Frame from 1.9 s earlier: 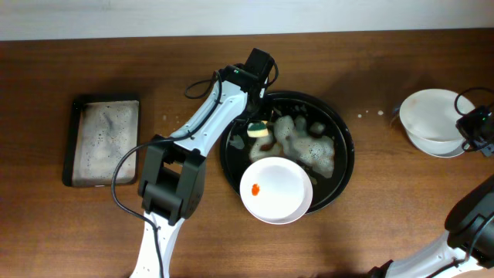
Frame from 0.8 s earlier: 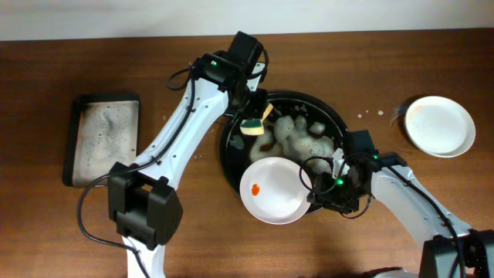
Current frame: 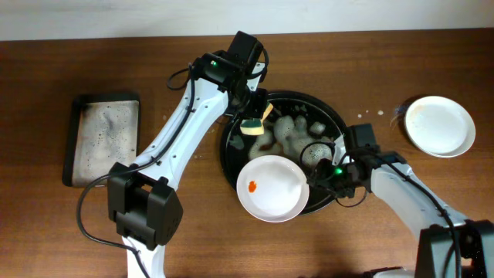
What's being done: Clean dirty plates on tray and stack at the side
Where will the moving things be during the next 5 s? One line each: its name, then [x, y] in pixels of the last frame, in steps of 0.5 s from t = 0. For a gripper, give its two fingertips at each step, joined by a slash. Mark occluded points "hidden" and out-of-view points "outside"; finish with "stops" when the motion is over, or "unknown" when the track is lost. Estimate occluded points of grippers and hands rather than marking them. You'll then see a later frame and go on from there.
green and yellow sponge: [255, 124] [255, 124] [235, 113] [134, 148] [115, 159] [113, 156] [115, 156] [116, 149] [133, 144] [210, 151] [288, 159]
pale pink plate: [272, 188] [282, 161] [293, 158] [294, 158] [295, 158] [295, 157] [295, 157] [296, 155] [297, 154] [298, 156] [299, 158]
robot's left gripper: [255, 113]/[255, 113] [255, 113]/[255, 113] [236, 102]/[236, 102] [101, 134]/[103, 134] [112, 152]/[113, 152] [110, 147]/[110, 147] [94, 142]/[110, 135] [112, 148]/[113, 148] [119, 128]/[119, 128] [262, 116]/[262, 116] [297, 147]/[297, 147]
robot's right gripper: [308, 182]/[318, 186] [315, 166]/[315, 166] [326, 161]/[326, 161] [327, 158]/[328, 158] [328, 160]/[328, 160] [329, 157]/[329, 157] [329, 157]/[329, 157] [329, 156]/[329, 156] [330, 154]/[331, 154] [334, 158]/[334, 158] [333, 159]/[333, 159]

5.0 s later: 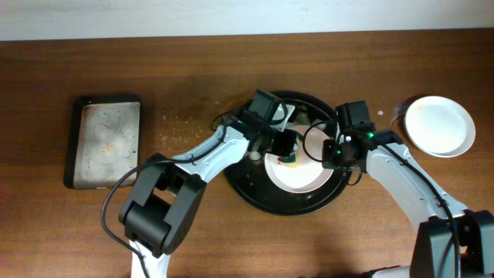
green and yellow sponge: [288, 159] [275, 159] [270, 143] [280, 160] [276, 159] [268, 155] [259, 140] [245, 132] [245, 133] [245, 133] [214, 122]
pale pink plate: [299, 158] [297, 158] [299, 159] [297, 160] [296, 160] [292, 159] [304, 156] [327, 145] [333, 135] stops
robot's left gripper: [297, 147]/[297, 147] [281, 151]/[282, 151] [276, 130]/[276, 130] [281, 150]/[281, 150] [280, 149]/[281, 149] [265, 141]/[265, 141] [270, 134]/[270, 134] [247, 121]/[247, 121] [247, 121]/[247, 121] [247, 121]/[248, 121] [237, 99]/[237, 99]
robot's right gripper: [333, 159]/[333, 159] [334, 159]/[335, 159] [334, 159]/[334, 159] [336, 159]/[336, 159] [327, 164]/[328, 165] [325, 164]/[325, 164] [335, 171]/[335, 171] [350, 136]/[350, 136] [348, 125]/[349, 125] stops

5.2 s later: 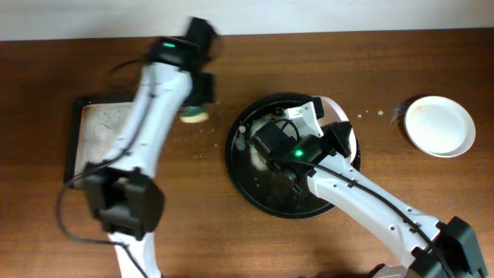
green and yellow sponge: [194, 114] [97, 127] [94, 158] [93, 152] [92, 151] [91, 151] [91, 151] [91, 151] [91, 151] [91, 151] hidden
pale pink plate: [331, 134] [331, 134] [331, 134] [323, 134] [321, 135] [320, 135] [321, 135] [332, 134] [376, 130] [421, 127] [440, 126]
robot's left gripper: [199, 101]/[199, 101] [96, 117]/[96, 117] [85, 150]/[120, 144] [162, 105]/[178, 101] [209, 107]/[225, 109] [208, 106]/[224, 108] [208, 106]/[224, 108] [208, 106]/[224, 108] [208, 105]/[224, 108] [211, 106]/[227, 108] [116, 122]/[164, 117]
robot's right gripper: [348, 125]/[349, 125] [348, 125]/[348, 125] [348, 125]/[348, 125] [344, 126]/[344, 126] [352, 127]/[352, 127] [354, 124]/[354, 124] [350, 129]/[350, 129] [350, 124]/[351, 124] [480, 139]/[480, 139] [465, 124]/[473, 137] [358, 114]/[383, 118]

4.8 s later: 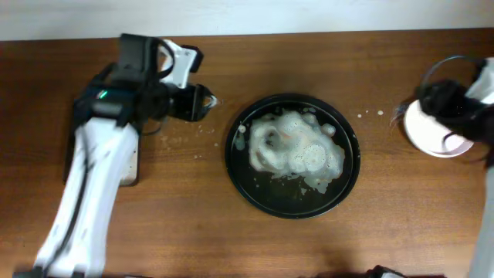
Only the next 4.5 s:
robot's left gripper: [193, 96]/[213, 100] [101, 127]/[151, 114] [100, 128]/[150, 114] [101, 128]/[150, 114] [101, 128]/[151, 114] [73, 111]/[124, 91] [108, 170]/[155, 168] [124, 178]/[166, 175] stops
robot's right gripper: [414, 91]/[431, 102] [340, 122]/[374, 124] [371, 137]/[421, 124] [343, 185]/[384, 174] [343, 175]/[384, 165] stops

